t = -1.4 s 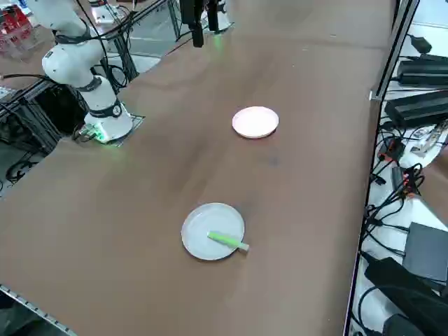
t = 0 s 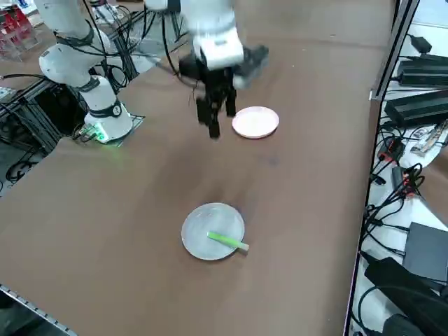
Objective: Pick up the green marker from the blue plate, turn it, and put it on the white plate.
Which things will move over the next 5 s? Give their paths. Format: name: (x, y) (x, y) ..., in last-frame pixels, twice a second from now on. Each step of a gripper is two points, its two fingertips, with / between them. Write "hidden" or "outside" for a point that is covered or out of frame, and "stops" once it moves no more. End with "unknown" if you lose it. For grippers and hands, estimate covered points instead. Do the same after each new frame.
green marker: (228, 241) (228, 241) (228, 241) (228, 241) (228, 241) (229, 240) (229, 240) (239, 198) (248, 157) (259, 129) (269, 115)
gripper: (215, 132)/(232, 112) (209, 196)/(223, 172) (214, 227)/(226, 204) (220, 239)/(231, 219) (221, 242)/(231, 224) (220, 249)/(229, 231) (223, 246)/(227, 238) (226, 236)/(229, 231) (235, 169)/(238, 165) (254, 127)/(257, 125) (263, 115)/(266, 113)

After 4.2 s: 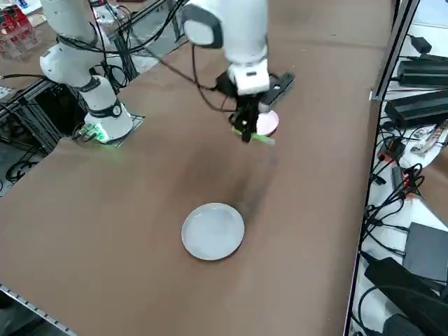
green marker: (253, 136) (264, 122) (268, 115) (266, 116) (261, 118) (259, 122) stops
gripper: (247, 141)/(250, 138) (259, 118)/(263, 116) (263, 116)/(267, 116) (264, 116)/(267, 116) (260, 117)/(264, 117) (257, 122)/(260, 122) (253, 122)/(264, 122) (251, 116)/(273, 117) (256, 100)/(280, 96) (249, 106)/(272, 95) (241, 103)/(262, 87)

